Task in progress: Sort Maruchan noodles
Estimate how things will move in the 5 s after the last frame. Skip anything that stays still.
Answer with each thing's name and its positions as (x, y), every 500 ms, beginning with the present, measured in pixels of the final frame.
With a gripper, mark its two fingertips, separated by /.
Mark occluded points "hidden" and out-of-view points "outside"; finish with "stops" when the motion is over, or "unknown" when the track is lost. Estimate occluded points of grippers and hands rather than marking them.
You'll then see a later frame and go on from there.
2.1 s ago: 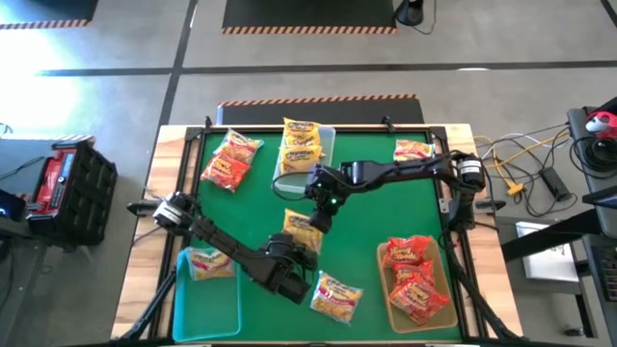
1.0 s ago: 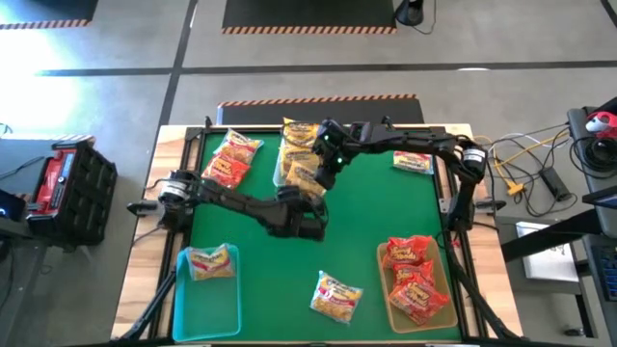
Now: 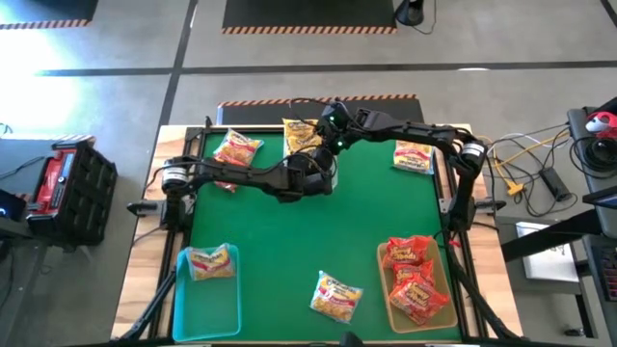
red noodle packet: (225, 172) (225, 172) (225, 172) (233, 176) (246, 183) (260, 190) (279, 204) (290, 213) (288, 209) (293, 209) (310, 224)
robot's left gripper: (304, 162)/(312, 163) (290, 154)/(299, 155) (255, 165)/(263, 165) (228, 171)/(237, 171) (221, 173)/(229, 172) (243, 186)/(251, 186) (284, 228)/(292, 228) (321, 239)/(329, 239) (289, 218)/(298, 220) (282, 214)/(290, 215) (298, 231)/(306, 232)
robot's right gripper: (312, 156)/(313, 154) (330, 137)/(333, 134) (347, 134)/(349, 132) (347, 137)/(349, 135) (339, 155)/(340, 152) (348, 176)/(349, 173) (358, 175)/(359, 172) (370, 203)/(370, 200) (336, 219)/(336, 217) (317, 222)/(318, 220) (320, 224)/(321, 221)

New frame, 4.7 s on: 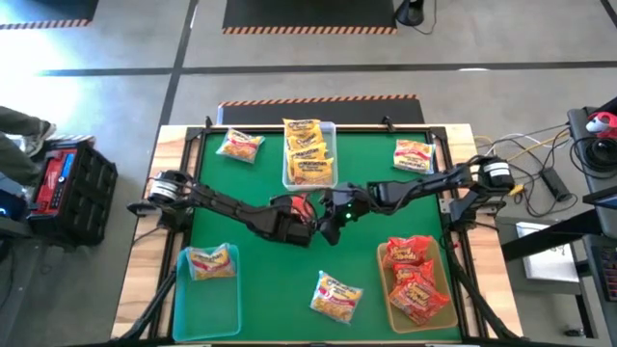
red noodle packet: (296, 210) (319, 233) (321, 234) (322, 235) (322, 235) (321, 235) (318, 235) (314, 230) stops
robot's left gripper: (286, 216)/(295, 218) (311, 235)/(319, 236) (304, 220)/(311, 222) (307, 213)/(313, 216) (315, 220)/(320, 225) (318, 247)/(323, 251) (315, 249)/(321, 252) (303, 242)/(310, 244) stops
robot's right gripper: (312, 226)/(313, 224) (320, 224)/(321, 221) (333, 246)/(334, 243) (334, 248)/(335, 246) (333, 251)/(335, 249) (331, 250)/(332, 247) (330, 251)/(332, 248) (330, 254)/(331, 251) (325, 226)/(326, 224) (317, 222)/(318, 212) (312, 227)/(313, 216)

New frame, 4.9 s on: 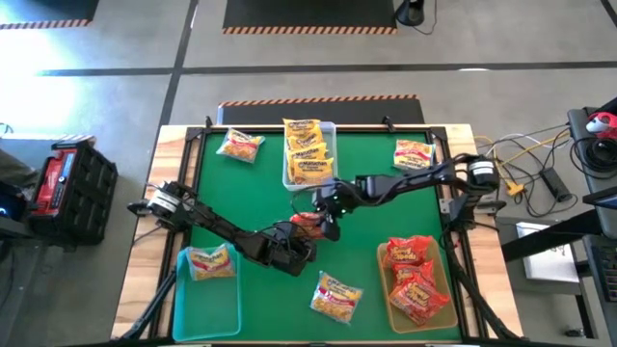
red noodle packet: (310, 227) (310, 227) (310, 227) (310, 227) (310, 227) (314, 230) (319, 233) (323, 236) (340, 249) (360, 268) (385, 284)
robot's left gripper: (299, 240)/(306, 242) (299, 240)/(306, 242) (299, 240)/(306, 242) (299, 240)/(306, 242) (299, 240)/(306, 242) (299, 242)/(306, 244) (298, 247)/(305, 250) (293, 256)/(300, 257) (289, 254)/(296, 255) (283, 249)/(290, 249) (284, 250)/(291, 250)
robot's right gripper: (312, 224)/(313, 212) (312, 231)/(312, 221) (312, 229)/(313, 219) (313, 229)/(314, 217) (313, 231)/(314, 220) (313, 229)/(314, 222) (314, 229)/(315, 222) (326, 235)/(326, 228) (346, 249)/(345, 243) (367, 265)/(363, 258) (392, 286)/(391, 276)

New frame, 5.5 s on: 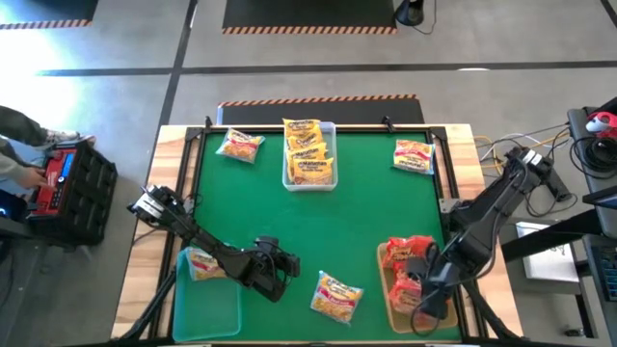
red noodle packet: (413, 297) (425, 308) (427, 310) stops
white, yellow and red noodle packet: (240, 146) (240, 146) (240, 146) (240, 146) (240, 146) (240, 146) (240, 146) (240, 146) (241, 146) (245, 149) (253, 162)
robot's left gripper: (287, 254)/(294, 256) (287, 254)/(294, 256) (287, 254)/(294, 255) (289, 254)/(296, 255) (303, 235)/(310, 236) (286, 206)/(295, 207) (265, 178)/(273, 179) (239, 157)/(247, 154) (237, 147)/(245, 144) (237, 152)/(245, 150) (247, 167)/(254, 166)
robot's right gripper: (426, 303)/(427, 294) (441, 312)/(440, 303) (438, 305)/(436, 292) (424, 296)/(421, 282) (385, 245)/(386, 232) (373, 217)/(375, 205) (345, 217)/(347, 207) (334, 191)/(337, 183) (332, 193)/(337, 186) stops

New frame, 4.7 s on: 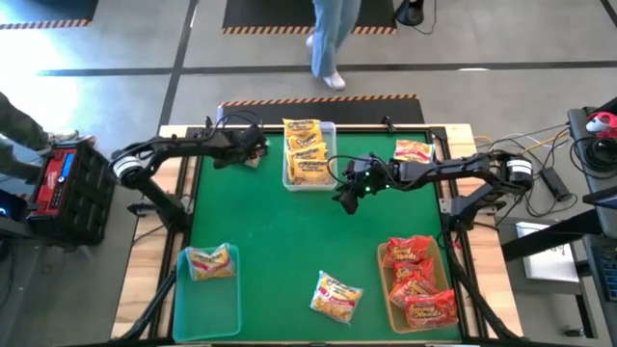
white, yellow and red noodle packet: (247, 150) (257, 172) (270, 203) (277, 219) (279, 222) (278, 232) (281, 233) stops
robot's left gripper: (241, 157)/(248, 155) (251, 177)/(259, 176) (262, 212)/(269, 211) (279, 235)/(285, 233) (283, 236)/(290, 234) (280, 251)/(287, 249) (280, 251)/(286, 252) (281, 248)/(286, 249) stops
robot's right gripper: (332, 197)/(336, 190) (332, 198)/(336, 191) (335, 202)/(339, 195) (334, 211)/(337, 204) (327, 213)/(329, 206) (317, 197)/(319, 190) (299, 208)/(301, 202) (290, 217)/(291, 211) (295, 229)/(296, 222) (292, 223)/(294, 214) (292, 226)/(294, 216)

